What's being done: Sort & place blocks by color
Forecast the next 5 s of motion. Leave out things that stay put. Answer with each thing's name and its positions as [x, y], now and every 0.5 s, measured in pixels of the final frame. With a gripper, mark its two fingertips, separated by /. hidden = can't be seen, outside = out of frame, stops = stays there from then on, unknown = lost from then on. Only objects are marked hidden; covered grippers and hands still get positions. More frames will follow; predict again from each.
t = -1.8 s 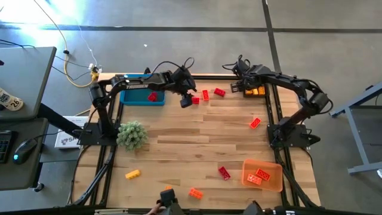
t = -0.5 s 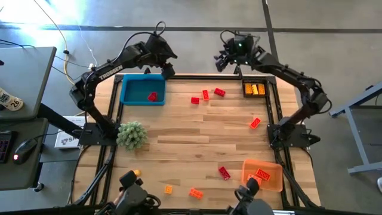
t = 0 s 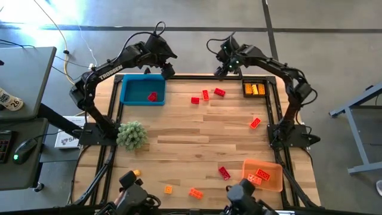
red rectangular block: [220, 92] [220, 92] [220, 92] [220, 92] [220, 92] hidden [208, 82] [194, 91] [189, 93] [188, 93] [183, 89]
robot's left gripper: [168, 59]/[172, 66] [168, 59]/[172, 66] [168, 59]/[172, 66] [168, 59]/[172, 66] [168, 59]/[172, 66] [172, 63]/[176, 70] [181, 73]/[182, 79] [186, 82]/[186, 89] [189, 90]/[188, 97] [190, 93]/[189, 97] [188, 90]/[188, 92]
robot's right gripper: [217, 74]/[222, 69] [215, 85]/[219, 80] [218, 92]/[222, 88] [219, 96]/[223, 91] [220, 96]/[222, 94] [217, 94]/[218, 93] [208, 89]/[209, 87] [195, 97]/[196, 95] [190, 100]/[191, 98] [189, 99]/[190, 97] [189, 96]/[192, 91]

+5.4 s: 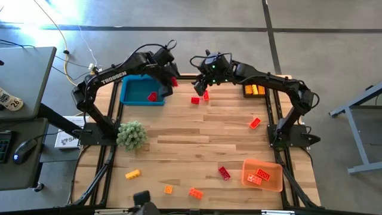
red rectangular block: [173, 81] hidden hidden hidden [158, 91] [158, 91] [158, 91] [158, 91] [158, 91] [158, 91] hidden
robot's left gripper: [174, 82]/[174, 85] [155, 83]/[156, 85] [150, 86]/[152, 89] [148, 83]/[152, 89] [150, 81]/[154, 88] stops
robot's right gripper: [192, 83]/[195, 79] [195, 74]/[200, 71] [195, 81]/[199, 78] [195, 83]/[200, 80] [201, 88]/[206, 86] [202, 93]/[207, 91] [202, 95]/[207, 93] [203, 98]/[209, 97] [203, 99]/[208, 98] [204, 101]/[208, 100] [206, 107]/[210, 105]

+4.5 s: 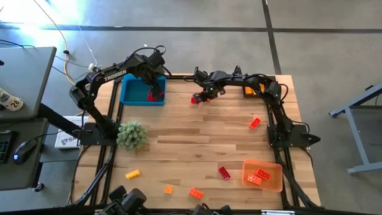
orange rectangular block: [206, 96] hidden hidden hidden hidden [249, 167] [249, 171] [248, 170] hidden hidden hidden
robot's left gripper: [152, 81]/[155, 88] [153, 83]/[156, 89] [155, 85]/[158, 91] [160, 91]/[163, 98] [166, 99]/[168, 107] [171, 113]/[173, 120] [170, 135]/[171, 143] [161, 155]/[162, 165] [145, 167]/[148, 176] [132, 172]/[135, 181] [127, 169]/[130, 178]
robot's right gripper: [204, 101]/[208, 100] [206, 107]/[210, 105] [219, 118]/[223, 116] [231, 133]/[235, 130] [248, 150]/[252, 146] [254, 169]/[258, 166] [257, 178]/[261, 173] [255, 179]/[260, 173] [251, 178]/[255, 172] [239, 171]/[243, 164] [235, 165]/[238, 158]

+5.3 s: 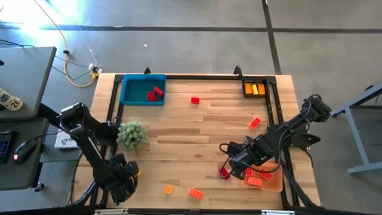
yellow rectangular block: [133, 174] [133, 174] hidden [156, 164] [173, 146] [183, 134] [185, 125] [187, 120] [188, 117] hidden hidden
robot's left gripper: [128, 170]/[131, 179] [130, 171]/[133, 179] [137, 178]/[137, 180] [156, 166]/[156, 169] [174, 148]/[174, 151] [184, 136]/[184, 139] [188, 128]/[188, 130] [191, 121]/[191, 124] [191, 119]/[191, 123] [187, 111]/[188, 119] [184, 104]/[186, 112]
robot's right gripper: [235, 164]/[238, 156] [234, 162]/[237, 155] [227, 158]/[230, 151] [209, 155]/[209, 147] [194, 144]/[194, 136] [190, 135]/[190, 128] [188, 127]/[189, 120] [188, 123]/[189, 118] [188, 118]/[188, 116] [194, 110]/[195, 108] [212, 99]/[214, 97]

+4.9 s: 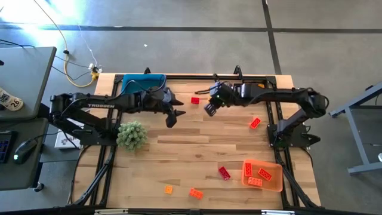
robot's left gripper: [184, 105]/[186, 112] [182, 99]/[184, 107] [178, 89]/[181, 96] [176, 87]/[180, 93] [176, 87]/[180, 93] [176, 87]/[180, 93] [178, 90]/[181, 96] [177, 92]/[180, 98] stops
robot's right gripper: [209, 100]/[211, 98] [230, 88]/[232, 87] [245, 85]/[247, 83] [255, 85]/[257, 82] [256, 87]/[259, 83] [256, 92]/[260, 87] [248, 101]/[253, 97] [250, 114]/[253, 109] [250, 120]/[250, 112] [259, 124]/[257, 116] [256, 126]/[254, 118]

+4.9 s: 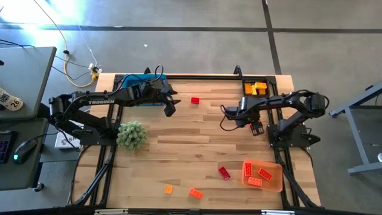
orange rectangular block: [255, 123] [255, 123] [255, 123] [255, 123] [256, 123] [258, 124] [262, 122] [264, 122] [264, 122] [256, 121] [244, 122]
robot's right gripper: [257, 125]/[255, 117] [255, 128]/[251, 121] [255, 127]/[252, 120] [256, 126]/[253, 119] [255, 127]/[252, 120] [260, 129]/[257, 122] [260, 128]/[257, 123] [262, 128]/[260, 121] [264, 127]/[263, 122] [255, 125]/[255, 121] [240, 123]/[242, 120]

